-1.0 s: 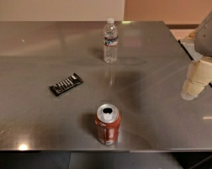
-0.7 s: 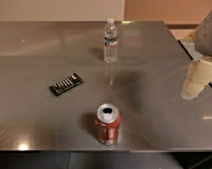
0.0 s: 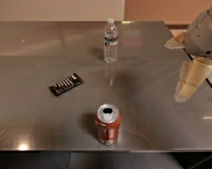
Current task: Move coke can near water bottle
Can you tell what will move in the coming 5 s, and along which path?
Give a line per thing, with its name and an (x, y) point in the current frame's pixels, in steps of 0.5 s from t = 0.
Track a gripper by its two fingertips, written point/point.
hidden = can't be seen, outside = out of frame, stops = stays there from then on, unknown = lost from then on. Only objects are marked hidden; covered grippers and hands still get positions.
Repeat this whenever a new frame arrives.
red coke can: (108, 124) (108, 124) (108, 124) (108, 124) (108, 124) (108, 124) (108, 124) (108, 122) (108, 114) (113, 95) (118, 76)
robot gripper: (166, 45)/(179, 100) (148, 56)/(167, 113) (132, 70)/(156, 130) (121, 81)/(145, 146) (113, 88)/(137, 155) (109, 90)/(130, 157) (103, 93)/(117, 157) (100, 98)/(107, 141) (100, 98)/(103, 124) (108, 79)/(108, 103) (115, 60)/(112, 82)

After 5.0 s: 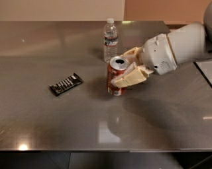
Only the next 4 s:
red coke can: (118, 76) (118, 68) (119, 64) (119, 62) (120, 60) (121, 60) stops
robot gripper: (115, 60)/(112, 82) (117, 53)/(112, 73) (117, 50)/(112, 68) (118, 49)/(113, 65) (118, 48)/(113, 63) (119, 48)/(114, 62) (119, 48)/(114, 61) (118, 47)/(114, 64) (118, 44)/(113, 71)

